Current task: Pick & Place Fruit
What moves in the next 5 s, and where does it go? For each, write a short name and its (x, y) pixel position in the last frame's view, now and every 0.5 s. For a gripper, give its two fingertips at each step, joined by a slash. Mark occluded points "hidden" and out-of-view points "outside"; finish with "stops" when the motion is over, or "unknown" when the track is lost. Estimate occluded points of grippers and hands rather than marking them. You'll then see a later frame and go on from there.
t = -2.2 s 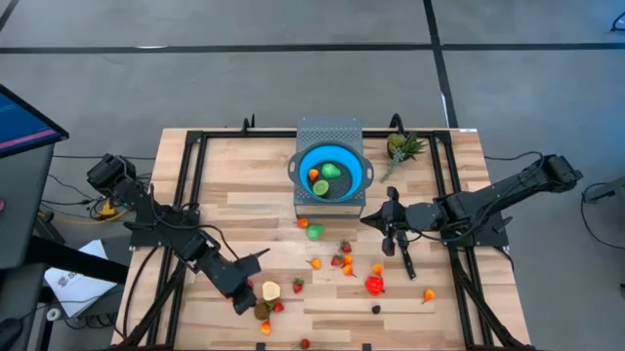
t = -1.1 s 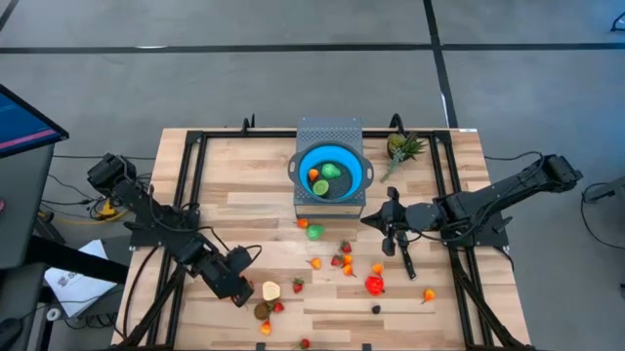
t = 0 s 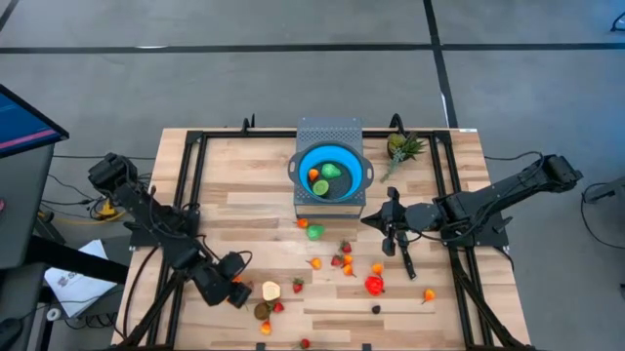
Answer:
red strawberry: (248, 285) (248, 285) (248, 285) (248, 285) (250, 285) (251, 286) (264, 270) (284, 243) (298, 199) (298, 176) (318, 168)
robot's left gripper: (240, 294)/(247, 299) (244, 294)/(250, 298) (245, 296)/(251, 300) (245, 296)/(252, 300) (247, 297)/(249, 298) (248, 299)/(249, 299) (256, 291)/(256, 291) (282, 251)/(282, 251) (298, 207)/(298, 208) (300, 187)/(300, 187) (324, 179)/(324, 180)

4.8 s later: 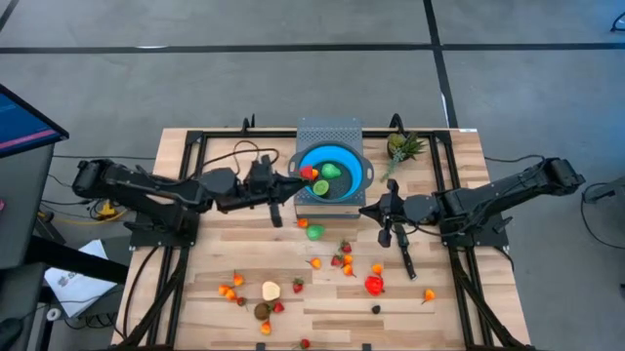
red strawberry: (307, 173) (334, 161) (330, 166) (335, 174) (340, 183) stops
robot's left gripper: (309, 180)/(309, 181) (333, 169)/(333, 169) (325, 173)/(325, 173) (322, 175)/(322, 176) (325, 174)/(326, 176) (331, 179)/(331, 179) (333, 184)/(333, 184) (334, 211)/(334, 211) (329, 231)/(329, 231) (281, 220)/(281, 220) (264, 214)/(264, 214)
robot's right gripper: (359, 211)/(359, 211) (360, 212)/(360, 212) (360, 213)/(360, 213) (360, 213)/(360, 213) (360, 213)/(360, 213) (361, 221)/(361, 221) (363, 229)/(363, 229) (363, 229)/(363, 229) (363, 229)/(363, 229) (361, 222)/(361, 222) (361, 220)/(361, 220)

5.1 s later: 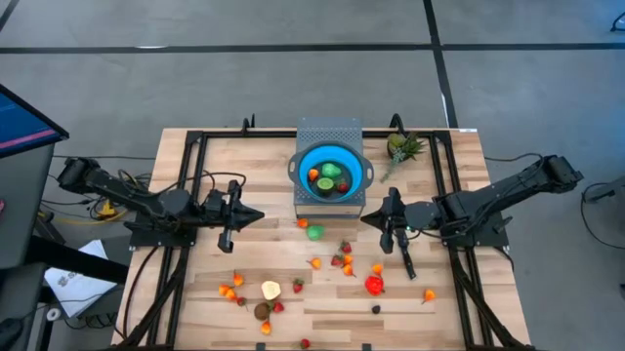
robot's right gripper: (361, 220)/(361, 220) (361, 218)/(361, 218) (365, 227)/(365, 227) (376, 257)/(377, 256) (380, 268)/(390, 257) (373, 273)/(384, 262) (373, 273)/(384, 262) (373, 274)/(384, 263) (372, 274)/(380, 266) stops

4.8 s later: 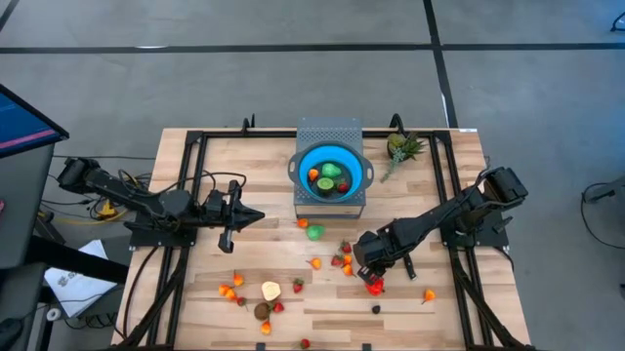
small orange pear-shaped fruit: hidden hidden hidden hidden hidden (352, 234) (340, 200) (342, 169) (343, 175) stops
robot's right gripper: (375, 272)/(379, 267) (375, 271)/(379, 267) (373, 266)/(376, 262) (370, 263)/(373, 258) (367, 256)/(369, 251) (351, 241)/(352, 235) (338, 201)/(339, 195) (340, 171)/(343, 166) (342, 174)/(349, 164) (362, 216)/(364, 206) (374, 248)/(375, 245)

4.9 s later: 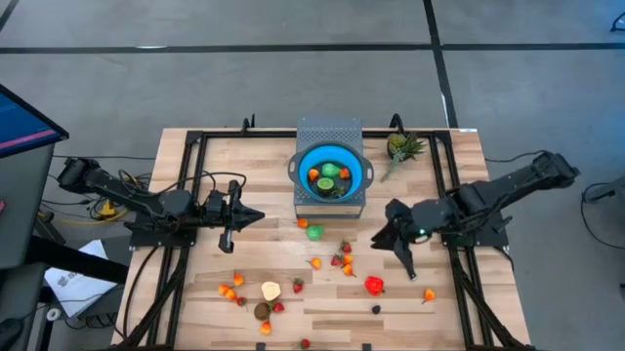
robot's right gripper: (371, 246)/(372, 241) (386, 262)/(387, 261) (390, 270)/(390, 270) (385, 269)/(385, 269) (387, 280)/(388, 279) (377, 294)/(384, 277) (372, 296)/(381, 278) (371, 287)/(381, 275) (373, 274)/(383, 260) stops

